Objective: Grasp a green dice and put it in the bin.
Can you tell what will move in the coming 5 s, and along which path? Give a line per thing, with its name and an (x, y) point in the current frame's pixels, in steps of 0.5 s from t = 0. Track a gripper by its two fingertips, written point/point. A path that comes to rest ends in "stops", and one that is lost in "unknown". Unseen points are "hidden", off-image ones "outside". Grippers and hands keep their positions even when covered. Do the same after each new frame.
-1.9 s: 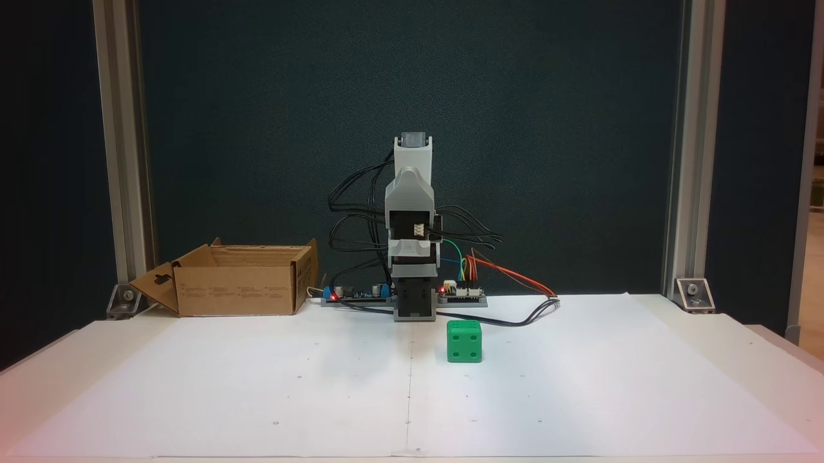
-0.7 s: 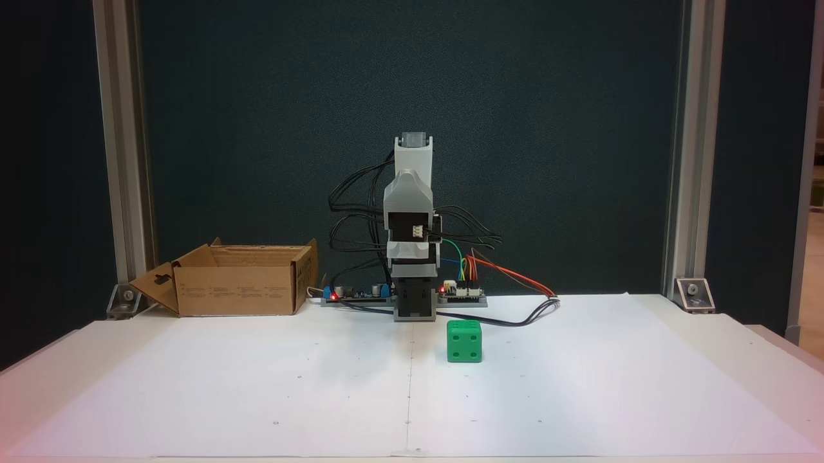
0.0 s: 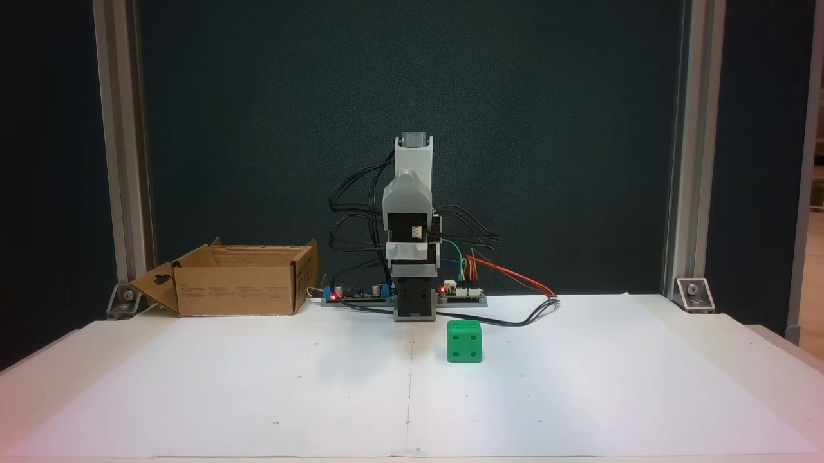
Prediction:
gripper: (411, 175)/(411, 229) (407, 161)/(407, 221) (416, 244)/(426, 273) (424, 259)/(433, 256) (446, 287)/(450, 278) (457, 292)/(459, 286) (467, 305)/(467, 299) (466, 319)/(466, 310) (469, 334)/(471, 322) (479, 357)/(477, 339) (472, 374)/(473, 354)

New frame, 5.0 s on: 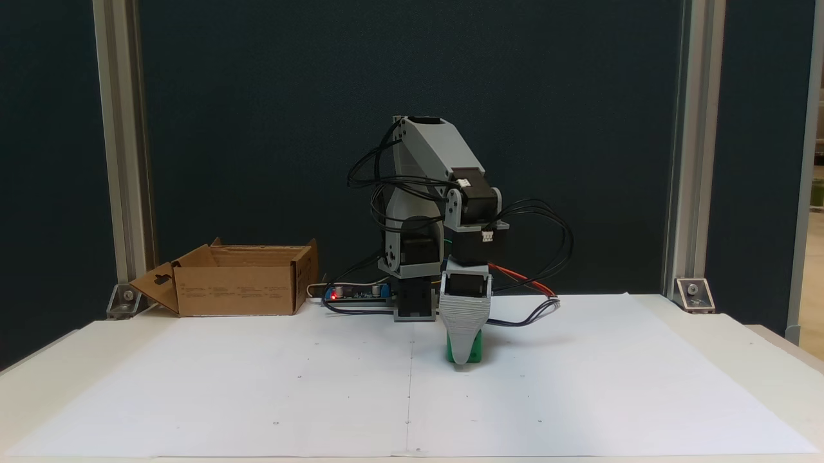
green dice: (464, 341) (461, 340) (425, 224) (306, 207) (256, 231) hidden hidden hidden hidden hidden hidden
gripper: (472, 374)/(473, 354) (465, 370)/(468, 360) (413, 247)/(426, 248) (247, 198)/(271, 206) (219, 229)/(241, 233) (207, 260)/(250, 262) (169, 126)/(212, 170) (417, 180)/(419, 225) (413, 217)/(416, 267) (411, 197)/(414, 254) (414, 174)/(414, 229)

